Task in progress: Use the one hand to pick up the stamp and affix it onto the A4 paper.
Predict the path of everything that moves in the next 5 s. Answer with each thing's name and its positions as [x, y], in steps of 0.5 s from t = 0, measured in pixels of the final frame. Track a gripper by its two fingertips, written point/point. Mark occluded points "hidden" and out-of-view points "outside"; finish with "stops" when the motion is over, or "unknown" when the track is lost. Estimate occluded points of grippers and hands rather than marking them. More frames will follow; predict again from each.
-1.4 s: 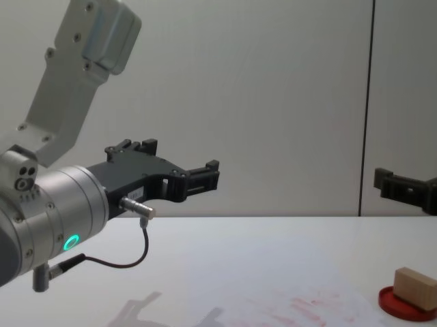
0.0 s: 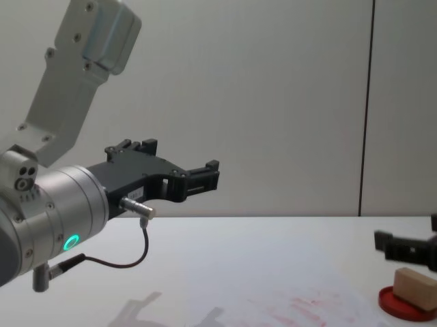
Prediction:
wooden block stamp: [417, 289] [417, 289] [417, 289] [417, 289] [417, 289] [416, 288] [411, 276] [384, 260] [333, 265] [298, 278] [285, 295]
right gripper: [380, 238]/[436, 222] [399, 283]/[436, 264] [411, 302]/[436, 281] [409, 303]/[436, 283] [408, 303]/[436, 283] [410, 291]/[429, 278] [407, 273]/[422, 264] [380, 257]/[395, 248] [329, 262]/[343, 252] [294, 275]/[308, 265] [280, 292]/[295, 281]

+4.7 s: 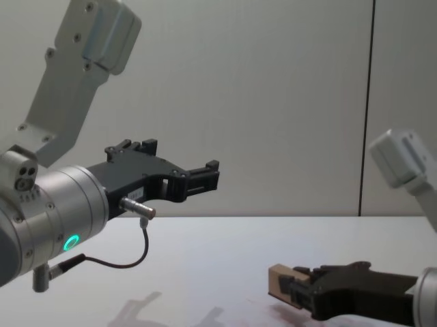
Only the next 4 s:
wooden block stamp: [289, 286] [283, 301] [283, 302] [292, 285] [322, 249] [372, 251] [403, 270] [408, 278] [413, 287]
right gripper: [284, 283]/[299, 272] [277, 298]/[292, 287] [278, 300]/[292, 289] [288, 283]/[303, 273] [318, 247]/[333, 238] [368, 249]/[383, 240] [397, 268]/[414, 258] [396, 274]/[423, 262] [395, 280]/[431, 265]

